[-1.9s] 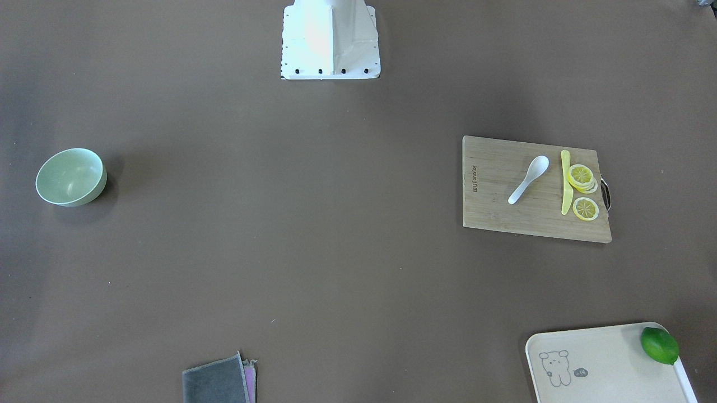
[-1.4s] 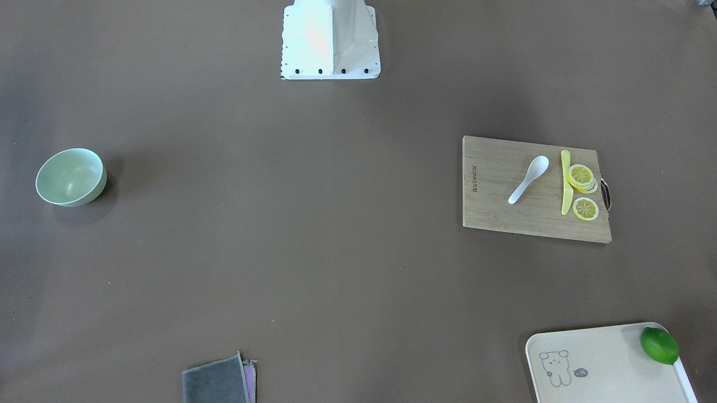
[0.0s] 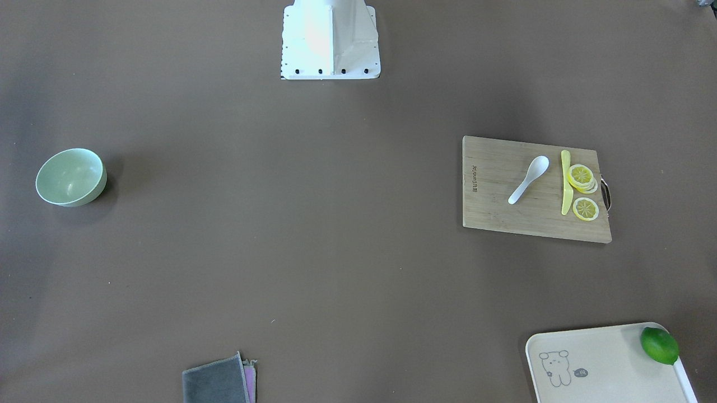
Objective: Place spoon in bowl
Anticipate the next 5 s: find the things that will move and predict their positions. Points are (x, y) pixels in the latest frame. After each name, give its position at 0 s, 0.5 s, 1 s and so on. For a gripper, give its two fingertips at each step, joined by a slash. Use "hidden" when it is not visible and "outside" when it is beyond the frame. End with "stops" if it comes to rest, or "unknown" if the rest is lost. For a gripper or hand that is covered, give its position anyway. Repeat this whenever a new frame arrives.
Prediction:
light green bowl: (71, 177) (71, 177) (71, 177) (71, 177) (72, 177) (81, 178) (99, 180) (138, 182) (194, 184) (258, 186) (321, 188)
robot's right gripper: outside outside (21, 186)/outside (54, 182)/(9, 179) (65, 180)/(22, 176) (62, 180)/(40, 179) (71, 176)/(68, 176) (107, 179)/(105, 179) (177, 180)/(175, 180) (254, 188)/(252, 188) (299, 188)/(297, 188)

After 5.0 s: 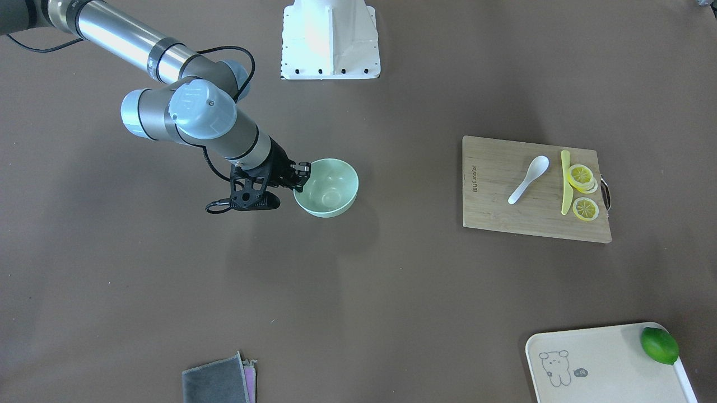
robot's left gripper: outside outside outside (716, 181)/(683, 188) (625, 172)/(589, 174) (571, 167)/(533, 162) (553, 174)/(514, 161) (552, 185)/(514, 168) (543, 189)/(509, 171) (536, 190)/(506, 174) (535, 192)/(507, 177)
robot's right gripper: (300, 188)/(298, 188) (309, 184)/(307, 184) (315, 186)/(303, 186) (303, 193)/(267, 193) (264, 203)/(228, 199) (238, 206)/(203, 201) stops

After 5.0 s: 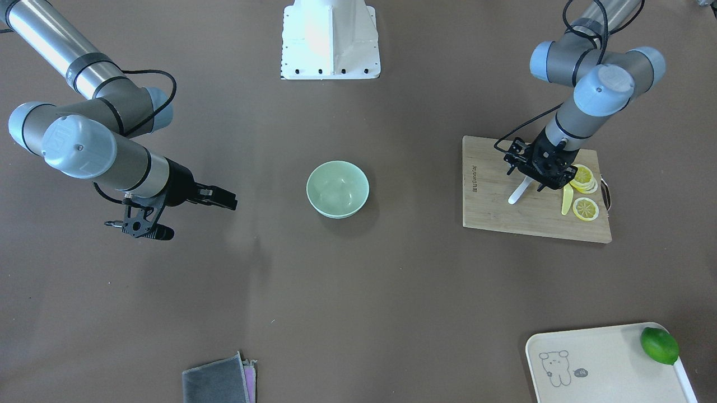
white spoon: (530, 178) (520, 175) (509, 171) (491, 170) (452, 173) (406, 165) (380, 170) (354, 174) (344, 180) (344, 185) (344, 187)
robot's left gripper: (534, 192)/(507, 177) (525, 191)/(509, 182) (512, 186)/(509, 185) (486, 180)/(483, 179) (445, 186)/(442, 186) (398, 174)/(395, 173) (360, 178)/(357, 178) (342, 185)/(339, 185) (339, 194)/(336, 193) (339, 198)/(336, 197) (339, 201)/(337, 200)

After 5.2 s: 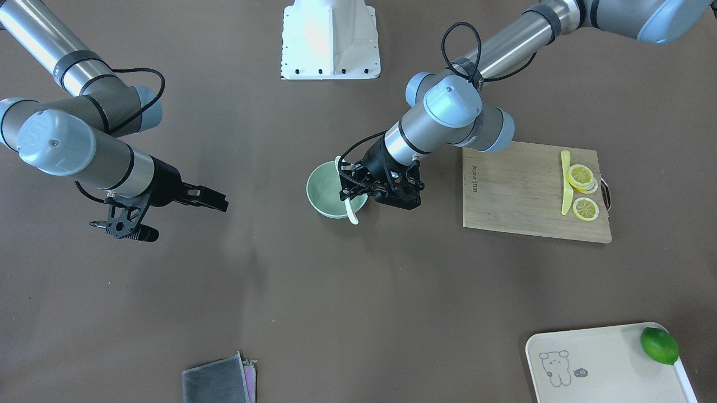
robot's left gripper: (339, 202)/(337, 201) (345, 205)/(333, 202) (362, 207)/(327, 198) (451, 206)/(417, 208) (661, 227)/(627, 231) outside outside outside outside outside outside
robot's right gripper: (226, 206)/(191, 201) (225, 206)/(191, 200) (223, 206)/(188, 200) (201, 202)/(166, 197) (113, 222)/(75, 216) (51, 203)/outside (4, 175)/outside outside outside outside outside

